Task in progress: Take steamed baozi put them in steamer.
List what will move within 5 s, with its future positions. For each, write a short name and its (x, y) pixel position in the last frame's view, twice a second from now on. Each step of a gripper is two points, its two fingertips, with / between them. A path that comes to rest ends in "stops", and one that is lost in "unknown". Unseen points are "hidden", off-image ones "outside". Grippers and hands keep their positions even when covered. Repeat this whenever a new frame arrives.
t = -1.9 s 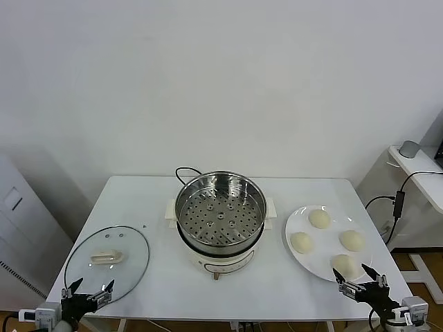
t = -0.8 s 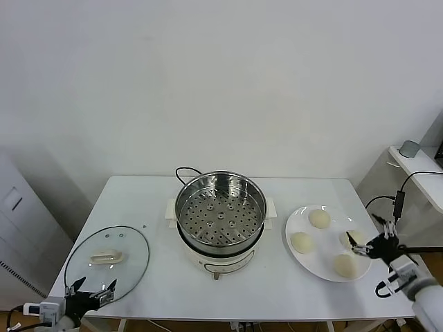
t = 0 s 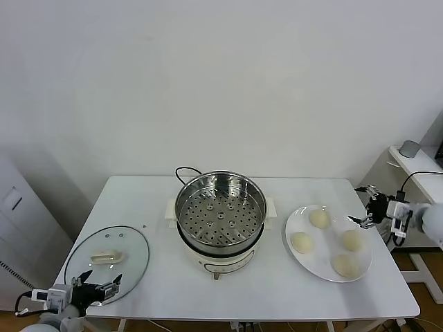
white steamed baozi: (320, 219) (320, 219) (320, 219) (320, 219) (320, 219) (323, 206) (295, 189) (258, 171) (239, 171) (230, 183) (221, 196)
robot's right gripper: (351, 192)/(347, 217) (339, 195)/(343, 219) (322, 201)/(329, 223) (318, 208)/(325, 229) (318, 213)/(322, 226) (320, 196)/(324, 208) (286, 157)/(294, 169) (239, 159)/(252, 167) (221, 176)/(236, 180) (214, 190)/(228, 192) (214, 197)/(227, 198)

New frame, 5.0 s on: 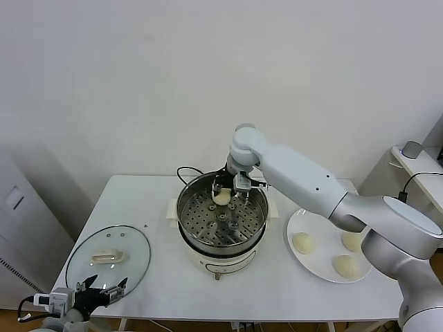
white steamed baozi: (302, 243) (302, 243) (302, 243) (302, 243) (302, 243) (302, 243) (302, 243) (304, 243) (305, 243) (299, 231) (285, 203)
robot's right gripper: (214, 197)/(227, 198) (210, 194)/(233, 198) (226, 176)/(250, 185) (264, 164)/(284, 182) (287, 185)/(300, 207) (299, 212)/(309, 235) (301, 227)/(311, 250) (299, 234)/(307, 253) (301, 238)/(306, 251) (309, 221)/(315, 234) (291, 186)/(296, 200)

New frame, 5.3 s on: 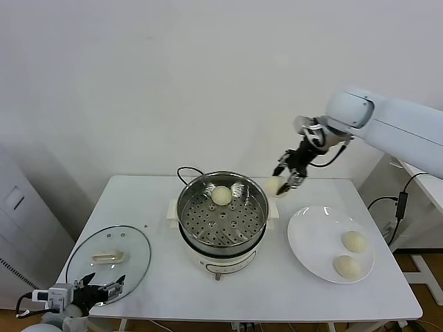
white steamed baozi: (276, 186) (247, 194) (218, 202) (208, 209) (204, 213) stops
robot's right gripper: (262, 180)/(266, 195) (228, 187)/(229, 201) (212, 198)/(212, 212) (206, 203)/(205, 217) (204, 202)/(203, 223) (224, 186)/(225, 210) (286, 185)/(293, 209) (327, 207)/(340, 231) (335, 231)/(349, 256) (338, 245)/(353, 270) (341, 254)/(355, 277)

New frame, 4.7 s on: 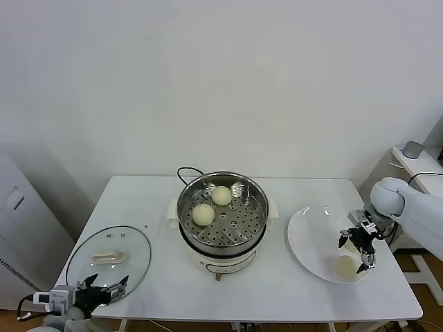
white steamed baozi: (345, 266) (345, 266) (346, 266) (336, 224) (292, 183) (247, 183) (234, 198) (229, 215) (223, 232) (222, 236) (221, 237)
robot's right gripper: (340, 249)/(356, 273) (341, 257)/(352, 276) (342, 260)/(350, 274) (329, 215)/(338, 228) (278, 171)/(288, 183) (232, 180)/(246, 187) (219, 213)/(234, 215) (215, 231)/(231, 232) (210, 237)/(232, 237) (217, 204)/(244, 208) (272, 164)/(294, 181)

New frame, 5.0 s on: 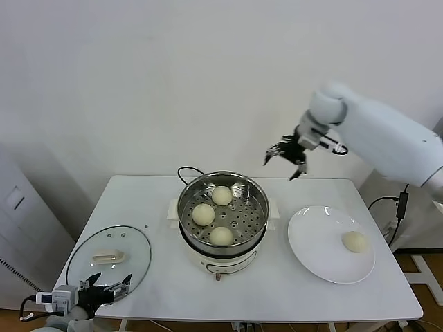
white steamed baozi: (354, 241) (354, 241) (354, 241) (354, 241) (354, 240) (356, 232) (358, 225) (339, 203) (297, 182) (264, 185) (254, 197)
robot's right gripper: (272, 164)/(294, 181) (323, 178)/(339, 200) (347, 205)/(362, 228) (351, 222)/(365, 245) (348, 228)/(361, 251) (350, 234)/(358, 248) (354, 227)/(361, 239) (333, 195)/(338, 207) (291, 177)/(294, 189) (262, 181)/(264, 194) (252, 193)/(253, 206)

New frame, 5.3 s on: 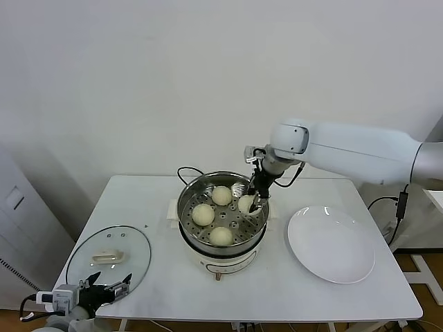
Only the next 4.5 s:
white steamed baozi: (248, 205) (247, 213) stops
robot's left gripper: (101, 272)/(131, 273) (100, 273)/(130, 274) (99, 273)/(129, 273) (98, 267)/(128, 265) (95, 258)/(124, 257) (80, 255)/(111, 257) (70, 254)/(98, 267) (83, 251)/(100, 269) (97, 247)/(105, 264) (103, 240)/(109, 256)
robot's right gripper: (248, 201)/(250, 213) (245, 207)/(247, 223) (246, 187)/(245, 210) (259, 147)/(249, 166) (292, 138)/(275, 152) (319, 164)/(298, 173) (344, 202)/(320, 206) (360, 222)/(335, 223) (359, 229)/(334, 229) (357, 234)/(332, 234)

